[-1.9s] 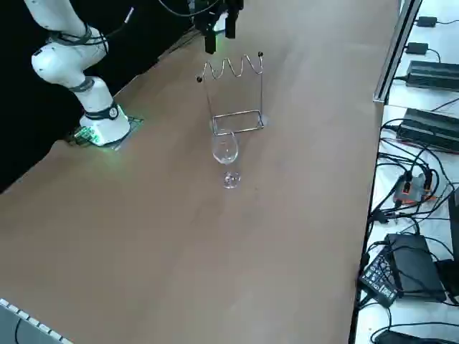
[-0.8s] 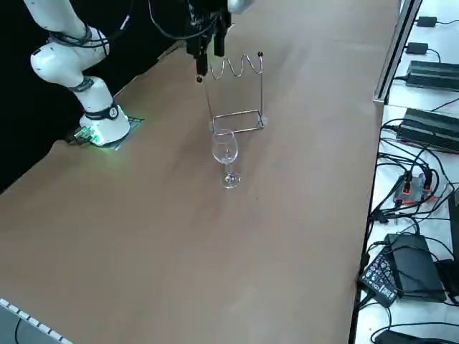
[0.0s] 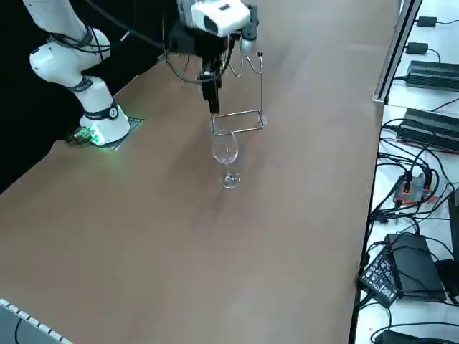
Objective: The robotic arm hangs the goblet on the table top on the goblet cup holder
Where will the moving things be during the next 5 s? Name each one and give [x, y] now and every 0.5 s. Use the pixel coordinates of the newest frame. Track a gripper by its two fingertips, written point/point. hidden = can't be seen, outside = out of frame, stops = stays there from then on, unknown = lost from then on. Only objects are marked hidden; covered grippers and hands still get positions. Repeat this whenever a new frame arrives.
black two-finger gripper: [215, 113]/[217, 89] [226, 140]/[217, 116] [232, 159]/[215, 135] [233, 173]/[212, 149] [232, 188]/[210, 163] [234, 195]/[211, 171] [239, 194]/[216, 171] [241, 190]/[218, 169] [243, 186]/[219, 166] [244, 183]/[221, 164] [247, 181]/[222, 162]

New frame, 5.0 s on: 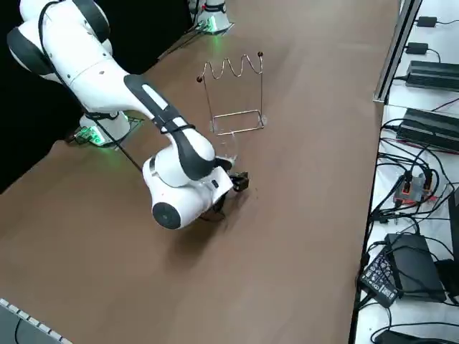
clear glass goblet: [227, 156] [227, 156] [227, 156] [228, 157] [229, 157] [230, 158] [230, 158] [234, 158] [240, 158] [250, 148] [259, 138]
black two-finger gripper: [247, 181]/[222, 162] [247, 180]/[223, 162] [247, 180]/[223, 162] [245, 178]/[226, 165] [242, 178]/[228, 168] [240, 177]/[230, 171] [238, 177]/[231, 172] [241, 177]/[234, 172] [247, 178]/[240, 173] [253, 171]/[248, 165] [260, 164]/[255, 158]

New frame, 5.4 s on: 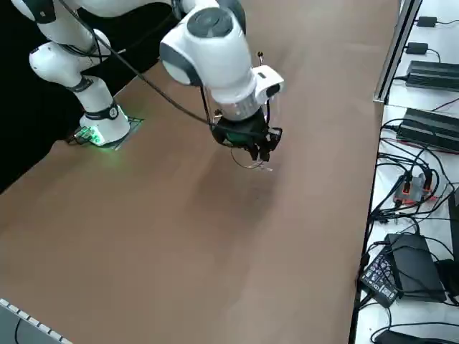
clear glass goblet: [266, 131] [271, 124] [276, 117] [269, 119] [255, 118] [240, 116] [232, 113] [232, 111] [233, 109] [235, 106] [240, 101]
black two-finger gripper: [265, 158]/[261, 152] [261, 152]/[259, 145] [258, 145]/[256, 138] [244, 140]/[244, 133] [230, 129]/[232, 122] [217, 117]/[221, 111] [209, 110]/[213, 104] [210, 105]/[215, 99] [212, 100]/[217, 94] [214, 94]/[220, 89] [219, 86]/[225, 81]

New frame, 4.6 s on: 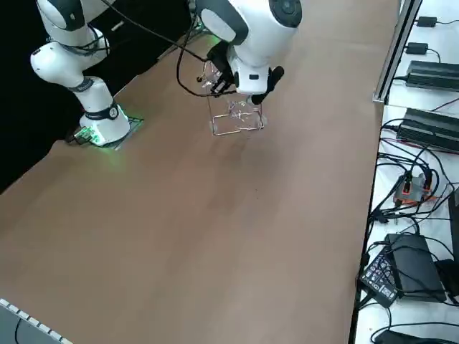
clear glass goblet: [236, 105] [241, 100] [248, 95] [257, 92] [261, 85] [263, 82] [263, 84] [263, 85] [262, 87] stops
black two-finger gripper: [215, 92]/[221, 87] [220, 83]/[226, 79] [228, 77]/[234, 73] [238, 75]/[245, 70] [243, 68]/[250, 64] [246, 66]/[253, 62] [247, 68]/[254, 63] stops

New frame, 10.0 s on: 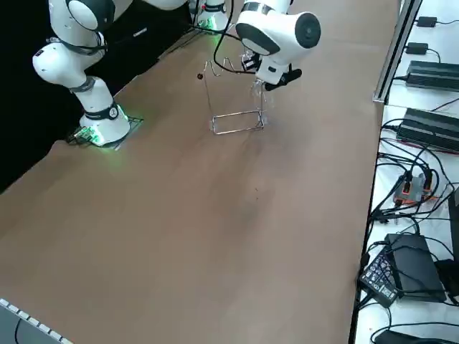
clear glass goblet: [257, 87] [257, 88] [257, 88] [252, 88] [248, 89] stops
black two-finger gripper: [244, 69]/[251, 65] [243, 69]/[251, 66] [243, 70]/[250, 66] [242, 71]/[249, 67] [240, 72]/[247, 69] [240, 72]/[249, 67] [244, 76]/[254, 67] [253, 83]/[262, 69] [263, 90]/[270, 71] [264, 83]/[273, 65] [265, 76]/[277, 59]

